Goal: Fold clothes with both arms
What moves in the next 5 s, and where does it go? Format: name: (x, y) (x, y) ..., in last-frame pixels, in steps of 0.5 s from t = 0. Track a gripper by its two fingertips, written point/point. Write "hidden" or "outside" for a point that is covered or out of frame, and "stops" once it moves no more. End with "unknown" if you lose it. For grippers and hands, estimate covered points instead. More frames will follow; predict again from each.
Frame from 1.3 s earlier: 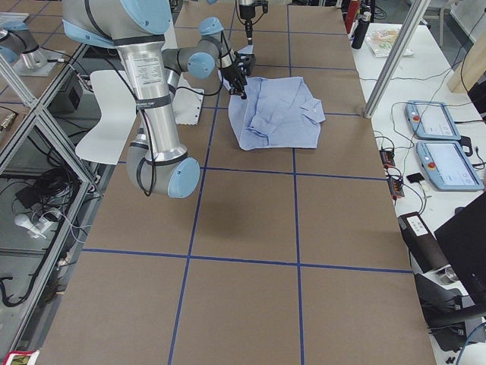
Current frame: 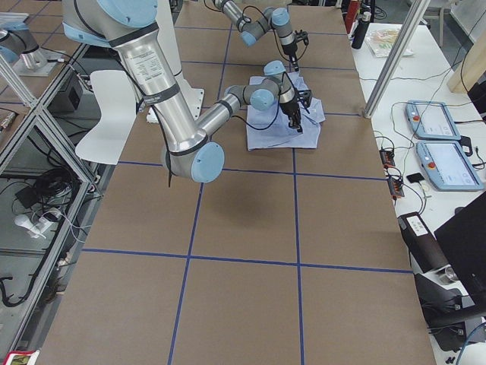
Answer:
robot's left gripper: (297, 71)/(297, 71) (298, 74)/(298, 74) (299, 68)/(299, 72) (278, 65)/(276, 71) (259, 77)/(259, 82) (257, 77)/(257, 83) (256, 76)/(256, 82) (255, 76)/(255, 82) (254, 77)/(254, 83) (254, 78)/(254, 84) (254, 81)/(254, 81)
robot's right gripper: (300, 132)/(300, 132) (304, 136)/(304, 136) (309, 131)/(309, 137) (310, 132)/(312, 147) (309, 137)/(313, 152) stops

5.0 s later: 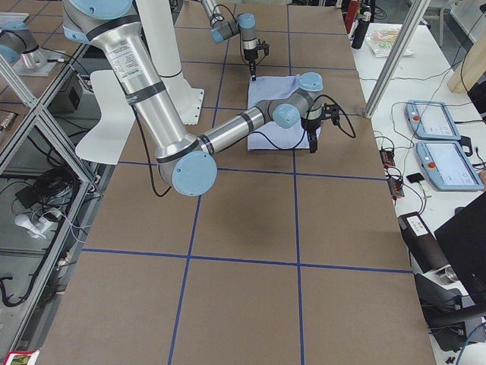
light blue shirt: (283, 113) (287, 106) (292, 100) (296, 93) (298, 92) stops
robot's left gripper: (254, 81)/(254, 81) (259, 76)/(259, 76) (283, 67)/(283, 67) (316, 64)/(316, 64) (325, 57)/(325, 60) (317, 49)/(316, 58) stops
robot's right gripper: (309, 136)/(312, 152) (309, 135)/(312, 151) (309, 135)/(312, 151) (309, 134)/(312, 150) (305, 124)/(305, 139) (285, 107)/(279, 120) (269, 105)/(261, 116) (269, 112)/(265, 120) (271, 115)/(268, 121) stops

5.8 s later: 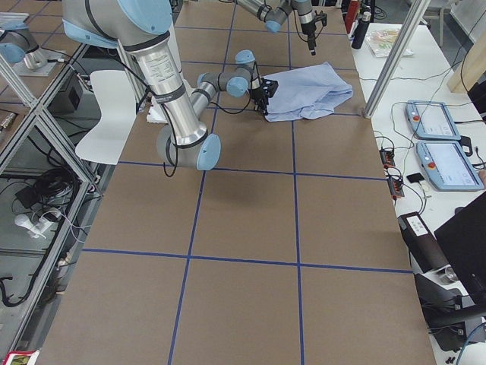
light blue shirt: (301, 93) (301, 93) (301, 93) (301, 93) (301, 93) (301, 93) (300, 93) (297, 94) (292, 96) (288, 97) (286, 98)
robot's left gripper: (314, 48)/(313, 56) (314, 49)/(313, 57) (313, 50)/(312, 58) (313, 50)/(312, 58) (313, 50)/(312, 58) (313, 50)/(312, 58) (313, 50)/(312, 58) (312, 51)/(311, 59) (303, 56)/(302, 62) (269, 62)/(268, 65) (245, 70)/(246, 74)
robot's right gripper: (266, 115)/(266, 115) (256, 116)/(256, 116) (269, 111)/(266, 118) (274, 112)/(270, 121) (272, 115)/(269, 121) (270, 117)/(268, 121) (269, 118)/(269, 118) (261, 115)/(261, 115) (244, 109)/(244, 110) stops

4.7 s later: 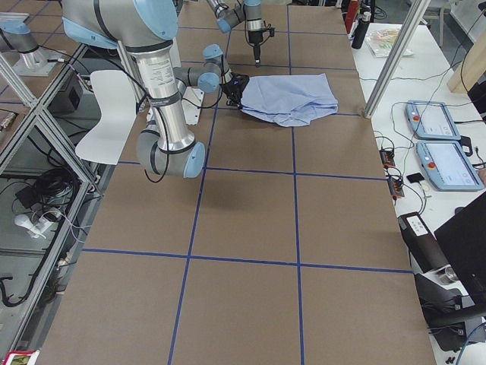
light blue shirt: (286, 98) (286, 98) (286, 98) (286, 98) (286, 98) (286, 98) (286, 98) (286, 98) (286, 98) (278, 99) (263, 102)
robot's left gripper: (258, 65)/(258, 68) (240, 72)/(242, 76) (235, 77)/(237, 81) (232, 80)/(233, 83) (231, 81)/(232, 84) (231, 82)/(231, 84) (231, 82)/(231, 84) (231, 83)/(231, 85) (231, 84)/(231, 84) (229, 77)/(229, 77) (220, 62)/(220, 62)
robot's right gripper: (241, 109)/(241, 109) (241, 108)/(241, 108) (241, 107)/(241, 107) (241, 107)/(241, 107) (241, 108)/(241, 108) (241, 108)/(241, 108) (241, 108)/(241, 108) (241, 107)/(241, 107) (241, 108)/(241, 108) (237, 106)/(237, 106) (218, 94)/(218, 95)

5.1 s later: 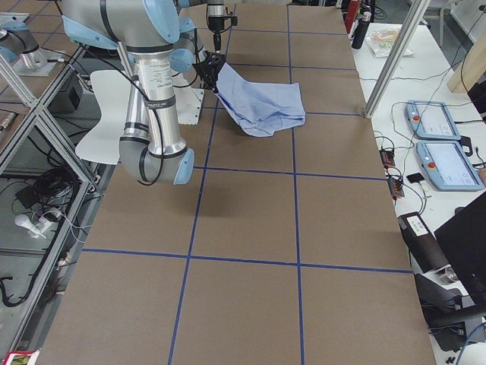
light blue shirt: (260, 103) (263, 103) (266, 104) (271, 104) (278, 105) (280, 104) stops
robot's left gripper: (218, 59)/(218, 60) (222, 60)/(222, 60) (252, 60)/(252, 60) (278, 63)/(278, 63) (295, 76)/(295, 76) (302, 77)/(302, 77) (304, 70)/(304, 74) (295, 47)/(292, 55) (296, 15)/(289, 24) outside outside
robot's right gripper: (216, 93)/(216, 93) (227, 93)/(227, 93) (255, 89)/(255, 89) (282, 96)/(282, 96) (299, 110)/(299, 110) (300, 117)/(300, 117) (304, 111)/(302, 118) (308, 110)/(308, 124) (300, 141)/(307, 156) (275, 177)/(282, 197) (255, 202)/(259, 225)

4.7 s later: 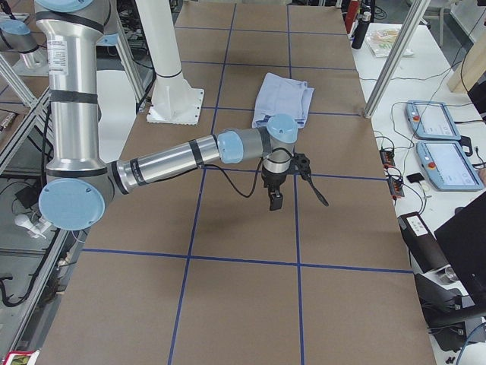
robot's right gripper: (266, 188)/(272, 209) (248, 210)/(252, 233) (238, 219)/(239, 245) stops

